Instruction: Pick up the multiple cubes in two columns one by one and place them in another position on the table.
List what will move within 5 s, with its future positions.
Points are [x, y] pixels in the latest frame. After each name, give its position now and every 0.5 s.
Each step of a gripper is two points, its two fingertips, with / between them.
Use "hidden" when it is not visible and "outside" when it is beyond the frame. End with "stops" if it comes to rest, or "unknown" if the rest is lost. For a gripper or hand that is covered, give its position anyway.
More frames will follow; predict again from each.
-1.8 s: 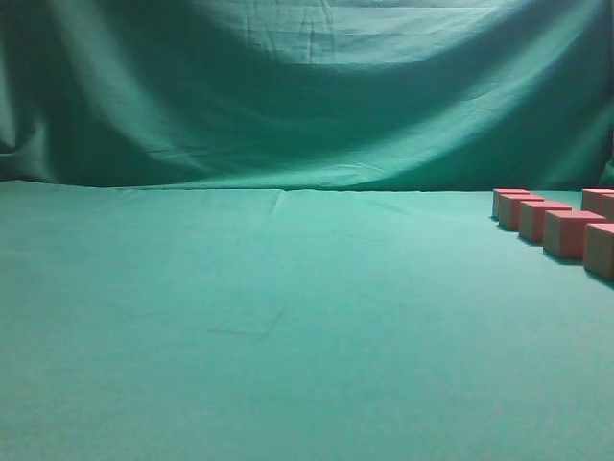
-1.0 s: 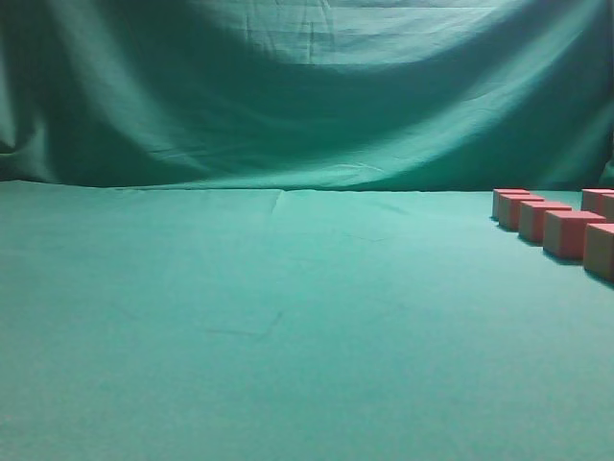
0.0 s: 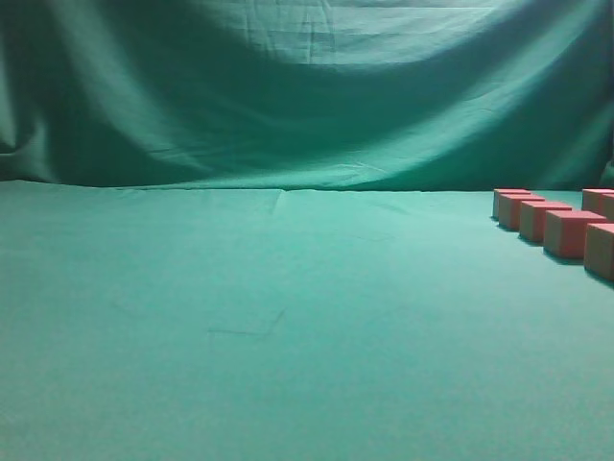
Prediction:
pink cube: [612, 253] [612, 253] [612, 253] [612, 253] [612, 253] [612, 253] [612, 253] [612, 253] [612, 253] [612, 250] [581, 173]
black robot gripper: outside outside outside outside outside [588, 173]/[612, 168] [590, 204]/[612, 198] [575, 235]/[612, 228] [574, 258]/[612, 251] [591, 266]/[612, 258] [547, 190]/[610, 184]

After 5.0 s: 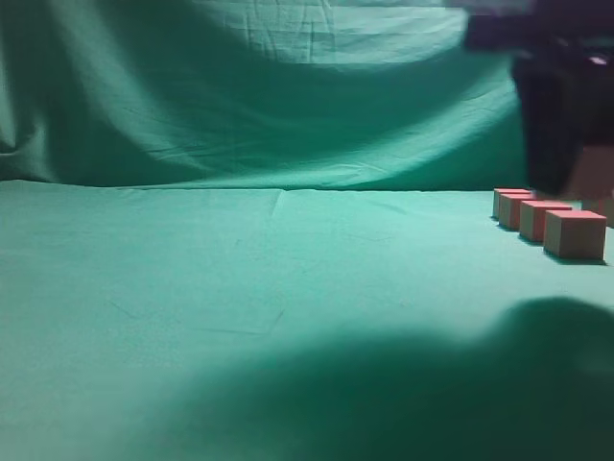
pink cube: [581, 173] [414, 101] [370, 189] [378, 216] [368, 216] [372, 218] stops
black robot gripper: [547, 190]/[610, 184] [390, 114]/[437, 105] [353, 203]/[388, 191] [362, 228]/[394, 215] [352, 227]/[386, 215] [357, 229]/[389, 217] [354, 228]/[391, 215] [338, 218]/[402, 205] [326, 102]/[390, 101] outside outside

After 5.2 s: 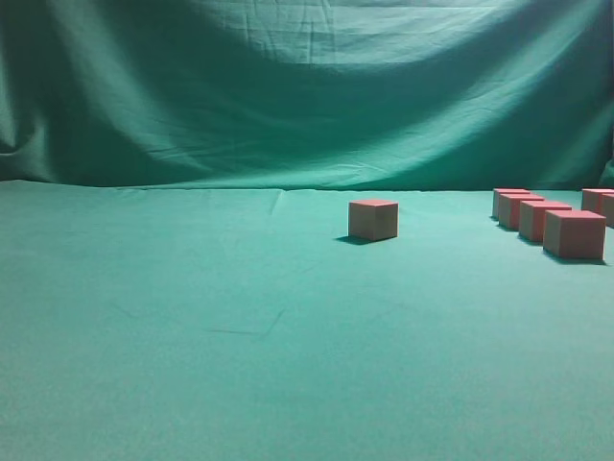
pink cube: hidden hidden hidden hidden [553, 75] [373, 48] [310, 89] [290, 148] [306, 162] [313, 189] [318, 212]
black robot gripper: outside outside outside outside [524, 89]/[582, 83] [352, 60]/[393, 57] [295, 102]/[325, 96] [280, 163]/[301, 154] [299, 176]/[316, 165] [309, 203]/[320, 191] [313, 226]/[324, 213]

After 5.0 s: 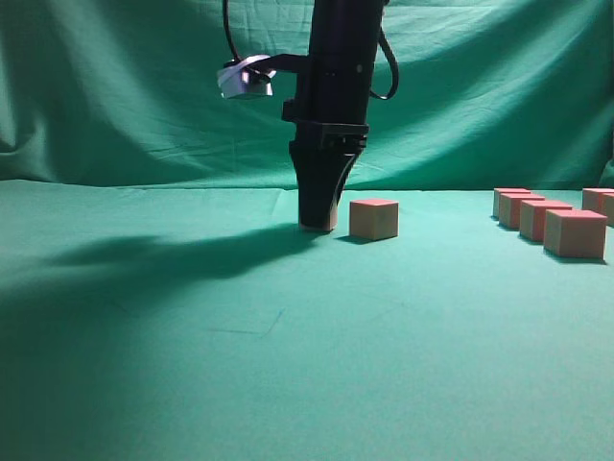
pink cube: [575, 234] [575, 234] [575, 234] [575, 234] [575, 234] [575, 234] [575, 234] [575, 234] [575, 234] [577, 233] [471, 193]
black robot gripper: [313, 226]/[324, 213] [313, 226]/[325, 214] [311, 217]/[327, 200] [300, 139]/[328, 128] outside outside outside [540, 170]/[612, 168] [527, 227]/[612, 225] [549, 241]/[606, 239] [445, 199]/[497, 201]

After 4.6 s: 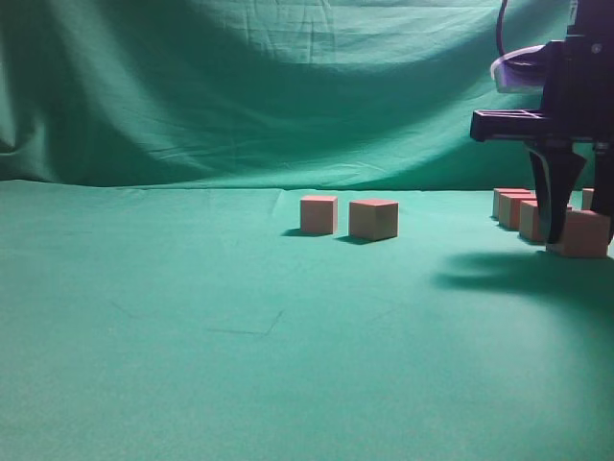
pink cube: [578, 233] [456, 187] [335, 141] [213, 95] [220, 125] [233, 158] [245, 190] [254, 205] [255, 205] [262, 214] [259, 214]
black robot gripper: [553, 241]/[605, 240] [431, 194]/[482, 195] [309, 146]/[359, 150] [187, 99]/[235, 106] [196, 131]/[242, 134] [210, 166]/[254, 165] [224, 198]/[266, 194] [234, 215]/[274, 208] [235, 214]/[275, 209] [242, 225]/[282, 219] [239, 224]/[280, 218]

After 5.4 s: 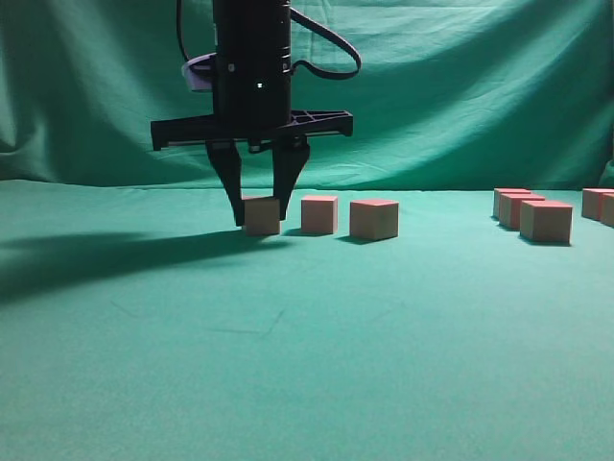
black robot gripper: [240, 225]/[281, 219] [225, 226]/[288, 219] [212, 212]/[285, 204] [196, 140]/[267, 136] outside outside outside outside outside outside outside

